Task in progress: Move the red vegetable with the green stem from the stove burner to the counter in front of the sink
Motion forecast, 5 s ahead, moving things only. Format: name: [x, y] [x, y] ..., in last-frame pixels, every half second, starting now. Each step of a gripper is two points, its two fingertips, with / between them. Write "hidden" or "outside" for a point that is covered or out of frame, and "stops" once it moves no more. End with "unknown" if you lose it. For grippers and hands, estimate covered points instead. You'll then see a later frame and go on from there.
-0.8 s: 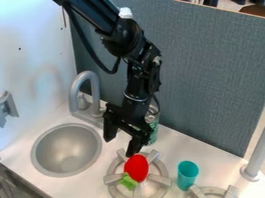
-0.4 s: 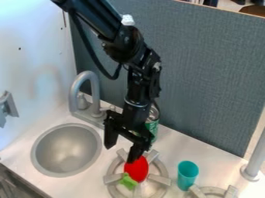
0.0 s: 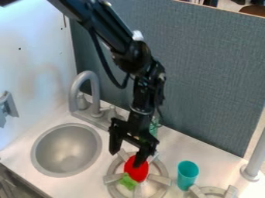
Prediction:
red toy vegetable with green stem: [135, 171] [135, 171] [135, 171] [118, 163] [84, 158] [63, 166] [68, 173] [71, 181] [77, 183] [82, 185] [88, 187]
black robot gripper: [113, 154]/[135, 167] [119, 162]/[141, 176] [124, 167]/[143, 180] [109, 161]/[125, 171] [75, 155]/[91, 167] [55, 162]/[70, 173] [59, 169]/[74, 180] [64, 177]/[78, 188] [79, 174]/[95, 188] [94, 172]/[113, 188] [108, 169]/[131, 188]

